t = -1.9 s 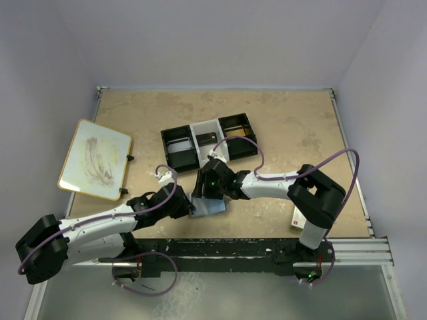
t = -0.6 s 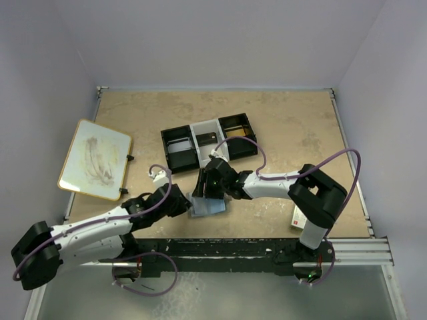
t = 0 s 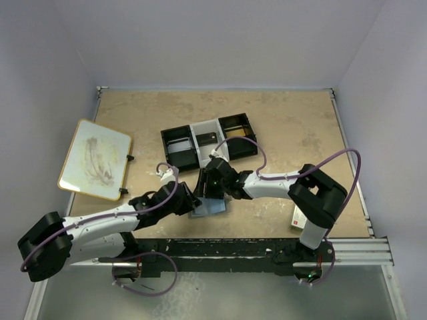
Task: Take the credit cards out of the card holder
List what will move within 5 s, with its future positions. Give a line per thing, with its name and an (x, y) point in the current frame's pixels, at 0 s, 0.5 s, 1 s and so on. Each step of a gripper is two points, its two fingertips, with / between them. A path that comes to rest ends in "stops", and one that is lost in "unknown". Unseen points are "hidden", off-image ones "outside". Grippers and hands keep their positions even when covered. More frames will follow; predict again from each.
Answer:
grey-blue card holder: (207, 205) (210, 204) (210, 204) (211, 204) (211, 204) (211, 204) (211, 204) (211, 204) (210, 205) (214, 205) (223, 205)
robot's left gripper: (196, 205)/(201, 202) (199, 207)/(201, 206) (203, 204)/(208, 202) (210, 204)/(219, 202) (204, 201)/(215, 199) (202, 200)/(209, 198) (196, 189)/(209, 187) (205, 187)/(216, 187) (206, 190)/(217, 190) (204, 194)/(215, 195) (217, 210)/(226, 209)
robot's right gripper: (194, 196)/(205, 197) (193, 195)/(207, 197) (211, 191)/(227, 195) (228, 191)/(242, 197) (229, 192)/(237, 196) (218, 195)/(221, 196) (218, 198)/(224, 199) (214, 202)/(222, 203) (214, 223)/(222, 223) (222, 205)/(230, 209) (219, 183)/(227, 186)

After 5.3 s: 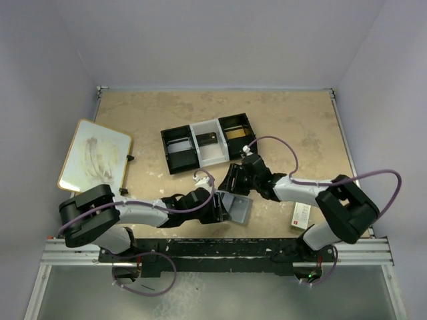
grey-blue card holder: (231, 207) (231, 207) (229, 207) (229, 207) (229, 208) (229, 208) (229, 208) (229, 208) (227, 207) (223, 205) (220, 203)
silver card with black stripe: (226, 203) (226, 203) (223, 203) (223, 204) (223, 204) (224, 205) (224, 205) (224, 205) (223, 205) (220, 204) (216, 203)
robot's left gripper: (221, 218)/(230, 217) (211, 207)/(222, 207) (201, 186)/(216, 183) (215, 190)/(223, 190) (217, 190)/(224, 191) (217, 197)/(222, 197) (216, 200)/(219, 201) (216, 201)/(218, 201) (214, 199)/(217, 199) (209, 187)/(215, 187) (212, 198)/(217, 198)
robot's right gripper: (219, 187)/(229, 190) (227, 190)/(236, 193) (229, 199)/(236, 203) (230, 204)/(235, 207) (227, 192)/(231, 195) (229, 203)/(232, 206) (230, 203)/(233, 205) (229, 205)/(229, 205) (228, 204)/(228, 204) (221, 199)/(221, 199) (220, 200)/(220, 200)

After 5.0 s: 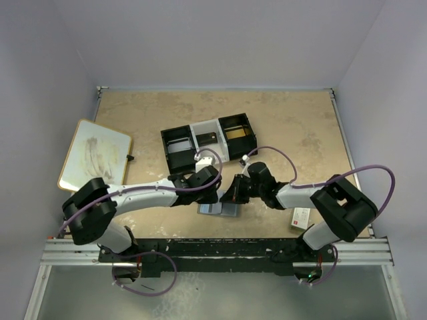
robot's left gripper: (212, 198)/(217, 198) (207, 202)/(210, 202) (207, 202)/(209, 202) (207, 202)/(209, 202) (205, 202)/(207, 202) (206, 196)/(213, 196) (211, 201)/(215, 201) stops

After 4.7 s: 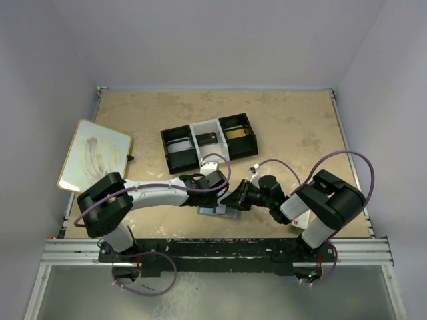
silver card with black stripe: (220, 203) (220, 203) (222, 202) (223, 201) (228, 196) (230, 186) (225, 178) (207, 160) (183, 142) hidden hidden
robot's left gripper: (211, 203)/(212, 203) (211, 203)/(212, 203) (210, 204)/(211, 204) (210, 204)/(211, 204) (210, 201)/(211, 201) (192, 191)/(205, 191) (145, 167)/(163, 161) (111, 166)/(129, 156) (95, 167)/(114, 153) (99, 167)/(118, 154) (93, 168)/(112, 153)
robot's right gripper: (220, 201)/(222, 202) (220, 202)/(220, 202) (220, 197)/(221, 198) (223, 197)/(223, 197) (229, 192)/(229, 192) (229, 183)/(229, 183) (225, 177)/(225, 177) (212, 161)/(212, 161) (186, 144)/(186, 144) (181, 143)/(181, 143) (179, 140)/(179, 140)

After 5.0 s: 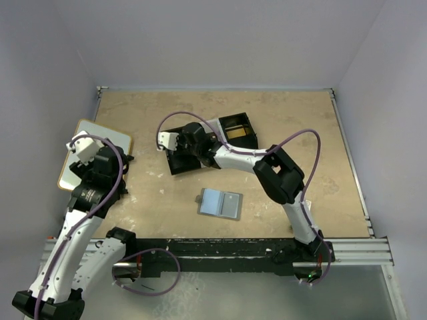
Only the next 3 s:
robot's left gripper: (93, 168)/(112, 153) (92, 168)/(112, 153) (92, 168)/(112, 153) (93, 168)/(112, 153) (99, 166)/(118, 152) (99, 166)/(118, 152) (110, 163)/(129, 152)
robot's right gripper: (179, 140)/(179, 140) (178, 141)/(178, 141) (179, 140)/(179, 139) (180, 146)/(181, 140) (180, 151)/(181, 135) (182, 141)/(188, 124) (216, 144)/(236, 139)

